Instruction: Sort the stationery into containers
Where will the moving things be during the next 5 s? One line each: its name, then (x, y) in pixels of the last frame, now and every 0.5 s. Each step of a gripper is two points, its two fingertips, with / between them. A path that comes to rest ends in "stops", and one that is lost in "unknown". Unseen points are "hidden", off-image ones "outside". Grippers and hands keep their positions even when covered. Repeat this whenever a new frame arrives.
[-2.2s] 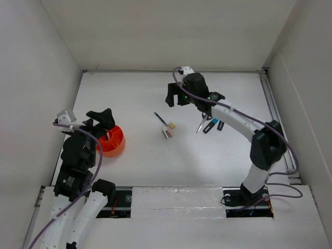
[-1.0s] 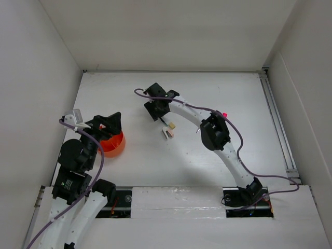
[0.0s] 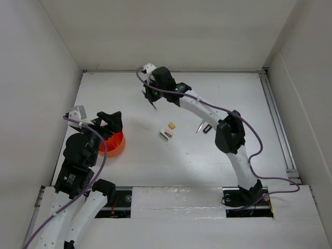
green-capped pen: (150, 101) (147, 105) (145, 127) (143, 135) (145, 123) (139, 126) (138, 134) (135, 137) stops
robot's left gripper: (101, 117)/(120, 111) (120, 115)/(137, 120) (129, 118)/(143, 129) (131, 120)/(145, 131) (127, 117)/(143, 127) (131, 120)/(145, 133) (133, 123)/(143, 134) (133, 123)/(142, 133) (134, 124)/(144, 136) (137, 127)/(144, 136) (138, 127)/(145, 137)
robot's right gripper: (147, 97)/(147, 96) (143, 97)/(143, 97) (142, 121)/(142, 120) (140, 128)/(140, 127) (142, 115)/(141, 115) (137, 118)/(137, 117) (136, 125)/(136, 125) (132, 129)/(132, 129) stops

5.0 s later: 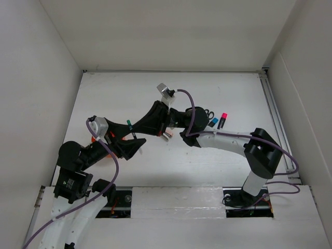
green-capped pen: (135, 137) (135, 137) (134, 135) (130, 130) (110, 112) hidden hidden hidden hidden hidden hidden
robot's left gripper: (138, 127)/(145, 137) (140, 129)/(144, 135) (142, 132)/(143, 133) (139, 126)/(140, 126) (109, 107)/(110, 107) (90, 117)/(91, 116) (94, 120)/(95, 119) (95, 120)/(97, 119) (97, 122)/(98, 121) stops
robot's right gripper: (131, 128)/(131, 128) (131, 129)/(131, 129) (132, 129)/(131, 129) (141, 132)/(133, 119) (178, 127)/(175, 112) (189, 134)/(189, 114) (191, 136)/(190, 115) (192, 138)/(192, 116) (195, 140)/(195, 117) stops

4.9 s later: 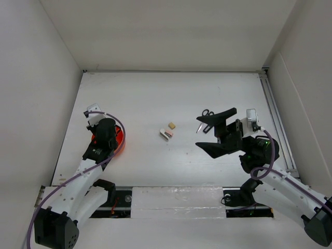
robot's left gripper: (98, 124)/(99, 123) (98, 124)/(99, 123) (98, 126)/(99, 125) (95, 128)/(101, 125) (91, 128)/(102, 121) (78, 119)/(92, 104) (71, 127)/(86, 122) (78, 123)/(95, 114) (75, 128)/(91, 115) (78, 127)/(95, 116) (82, 125)/(100, 115)
robot's right gripper: (197, 142)/(198, 118) (197, 142)/(198, 118) (197, 142)/(197, 118) (197, 141)/(198, 117) (191, 138)/(192, 116) (170, 103)/(182, 97) (167, 98)/(182, 96) (166, 116)/(180, 114) (171, 128)/(180, 126) (170, 126)/(176, 125) (173, 125)/(174, 125)

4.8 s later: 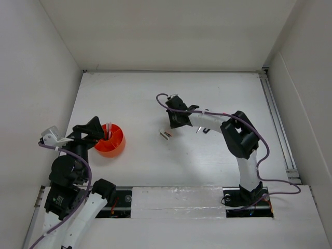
small yellow eraser: hidden hidden (166, 122) (158, 132) (156, 133) hidden hidden (155, 132) stops
robot's left gripper: (79, 127)/(96, 116) (101, 120)/(120, 114) (129, 118)/(145, 125) (144, 123)/(156, 132) (149, 126)/(158, 134) (151, 127)/(157, 133) (152, 128)/(156, 131) (151, 127)/(157, 133) (153, 128)/(156, 131) (155, 129)/(156, 130) (154, 127)/(155, 128)
robot's right gripper: (172, 126)/(175, 125) (173, 124)/(175, 123) (167, 123)/(169, 121) (156, 138)/(157, 134) (154, 135)/(156, 132) (153, 137)/(154, 133) (152, 137)/(154, 134) (153, 135)/(155, 132) (153, 133)/(156, 130) (153, 132)/(156, 129) (150, 136)/(158, 125)

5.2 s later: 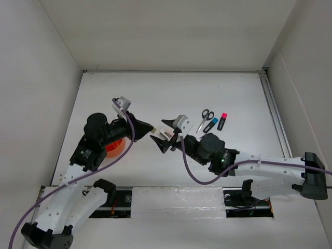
small yellow eraser: (153, 130) (134, 121) hidden hidden hidden hidden hidden hidden hidden hidden hidden
robot's left gripper: (151, 126)/(152, 126) (132, 117)/(133, 117) (117, 115)/(118, 114) (113, 116)/(114, 116) (110, 121)/(111, 120) (109, 126)/(110, 125) (108, 127)/(111, 124) (105, 119)/(114, 112) (108, 97)/(127, 87) (92, 117)/(111, 106) (93, 124)/(112, 114)
robot's right gripper: (150, 135)/(161, 120) (154, 136)/(168, 119) (158, 134)/(174, 118) (164, 132)/(180, 117) (165, 133)/(181, 117) (167, 134)/(183, 118) (168, 134)/(183, 118) (161, 136)/(177, 121) (166, 117)/(183, 107) (164, 142)/(175, 131) (163, 141)/(173, 131)

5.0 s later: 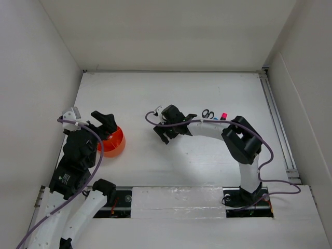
pink and white mini stapler: (166, 134) (165, 133) (163, 129) (155, 129) (153, 128) (151, 129) (149, 129) (149, 128) (150, 127) (151, 127) (154, 127)
robot's left gripper: (93, 124)/(112, 114) (94, 123)/(113, 114) (112, 124)/(131, 117) (132, 123)/(147, 115) (139, 126)/(151, 119) (144, 125)/(150, 121) (146, 124)/(149, 122) (145, 123)/(149, 122) (146, 122)/(149, 122) (148, 122)/(151, 122) (151, 124)/(153, 125)
robot's right gripper: (163, 140)/(172, 131) (165, 137)/(169, 133) (162, 132)/(167, 128) (153, 133)/(157, 128) (149, 131)/(153, 126) (146, 132)/(150, 127) (145, 132)/(149, 127) (144, 132)/(147, 126) (145, 130)/(148, 125) (148, 129)/(151, 123) (150, 130)/(153, 124)

